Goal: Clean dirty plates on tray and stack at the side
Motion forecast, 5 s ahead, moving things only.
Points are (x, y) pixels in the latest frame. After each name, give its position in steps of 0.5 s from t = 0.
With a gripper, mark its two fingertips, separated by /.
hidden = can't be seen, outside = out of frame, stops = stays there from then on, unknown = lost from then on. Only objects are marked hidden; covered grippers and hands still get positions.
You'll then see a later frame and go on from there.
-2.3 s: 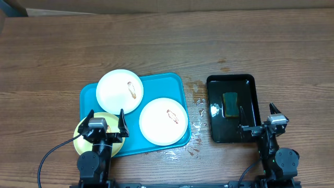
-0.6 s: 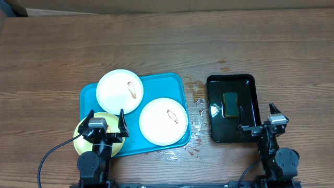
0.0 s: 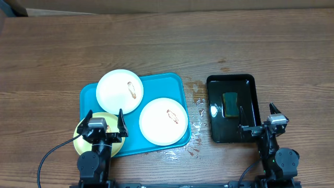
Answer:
robot's left gripper: (92, 111)/(120, 110) (92, 111)/(120, 110) (99, 112)/(122, 108) (104, 118)/(129, 118) (111, 115)/(136, 109) (111, 115)/(129, 108) (135, 126)/(147, 124) (134, 125)/(142, 123) (137, 130)/(142, 128) (141, 129)/(143, 128) (143, 128)/(143, 128)
robot's right gripper: (241, 109)/(269, 105) (241, 109)/(269, 105) (241, 110)/(269, 105) (241, 109)/(269, 105) (241, 110)/(269, 105) (241, 109)/(270, 105) (241, 110)/(269, 105) (241, 109)/(269, 105) (241, 110)/(269, 105) (241, 110)/(269, 105) (247, 108)/(278, 103)

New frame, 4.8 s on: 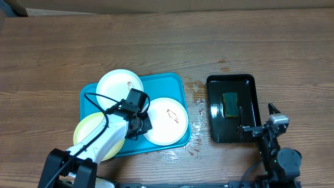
green and yellow sponge: (231, 104) (231, 104) (231, 104) (231, 104) hidden (234, 111) (235, 110) (235, 109) (236, 114) stops
robot's left gripper: (142, 129)/(143, 128) (141, 129)/(146, 128) (142, 129)/(144, 129) (139, 125)/(147, 126) (136, 128)/(148, 128) stops
robot's right gripper: (240, 110)/(268, 106) (247, 96)/(279, 93) (232, 99)/(251, 101) (230, 103)/(249, 107) (228, 119)/(229, 119) (223, 112)/(245, 114) (228, 104)/(243, 105) (231, 99)/(240, 100) (231, 103)/(246, 104) (236, 110)/(238, 111) (228, 118)/(246, 119)

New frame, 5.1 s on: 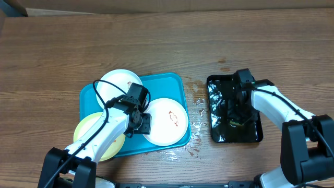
robot's left gripper: (135, 128)/(148, 128) (135, 128)/(147, 129) (135, 128)/(147, 129) (135, 129)/(147, 128) (137, 127)/(147, 125) (137, 126)/(147, 125) (138, 126)/(147, 125) (137, 126)/(147, 125) (137, 127)/(147, 126) (142, 126)/(142, 126) (140, 126)/(141, 126)
robot's right gripper: (233, 120)/(240, 121) (221, 114)/(239, 115) (226, 104)/(237, 104) (223, 103)/(247, 105) (222, 114)/(246, 116) (225, 119)/(241, 120) (222, 120)/(245, 122) (223, 112)/(240, 113) (223, 110)/(238, 111) (235, 112)/(235, 112) (236, 108)/(237, 109)

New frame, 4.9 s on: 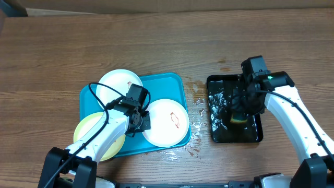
green and yellow sponge: (239, 115) (237, 114) (236, 112) (231, 110) (223, 106) (188, 108) (171, 115) hidden hidden hidden (176, 122)
robot's right gripper: (237, 109)/(238, 109) (235, 108)/(235, 108) (234, 107)/(235, 107) (235, 107)/(235, 107) (226, 104)/(226, 104) (183, 107)/(184, 107) (175, 114)/(175, 113) (175, 116)/(183, 111) (179, 116)/(180, 116) (179, 119)/(179, 119) (177, 122)/(177, 122)

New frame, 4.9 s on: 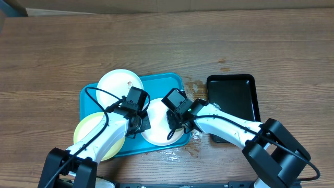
white plate: (163, 122) (163, 122) (163, 122) (163, 122) (163, 122) (163, 122) (163, 122) (159, 119) (154, 115) (149, 112) (155, 106)
green and yellow sponge: (176, 122) (174, 123) (175, 111) (172, 114) (172, 114) (168, 115) (165, 116) (184, 116) (209, 115) (234, 114) (238, 114)
robot's left gripper: (140, 126)/(140, 126) (140, 126)/(140, 126) (140, 126)/(140, 126) (140, 126)/(140, 126) (140, 126)/(140, 126) (140, 126)/(140, 126) (140, 126)/(140, 126) (138, 129)/(138, 129) (130, 120)/(130, 120) (125, 110)/(125, 110) (142, 104)/(142, 104)
robot's right gripper: (177, 121)/(177, 121) (174, 123)/(174, 123) (177, 107)/(177, 107) (174, 116)/(174, 116) (177, 118)/(177, 118) (173, 126)/(173, 126) (163, 124)/(163, 124) (205, 102)/(205, 102) (238, 108)/(238, 108) (230, 109)/(248, 111) (227, 109)/(252, 112)

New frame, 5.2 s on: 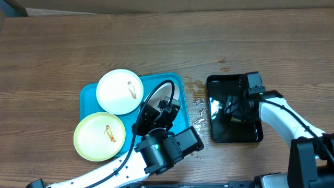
white plate: (159, 103) (158, 103) (158, 103) (158, 103) (157, 102) (156, 100) (127, 97) (90, 95) (54, 92) (48, 92) (50, 93)
robot's left gripper: (142, 103)/(142, 103) (142, 103)/(142, 103) (142, 103)/(142, 103) (142, 103)/(142, 103) (142, 103)/(142, 103) (138, 102)/(138, 102) (135, 100)/(135, 100) (81, 91)/(81, 91) (33, 110)/(33, 110) (30, 112)/(30, 112) (37, 118)/(44, 99)
robot's right gripper: (229, 111)/(250, 114) (229, 112)/(247, 115) (234, 104)/(238, 105) (233, 104)/(238, 105) (231, 105)/(240, 107) (228, 116)/(248, 119) (233, 122)/(246, 124) (227, 119)/(251, 122) (227, 118)/(251, 122) (228, 114)/(252, 117) (223, 99)/(248, 103)

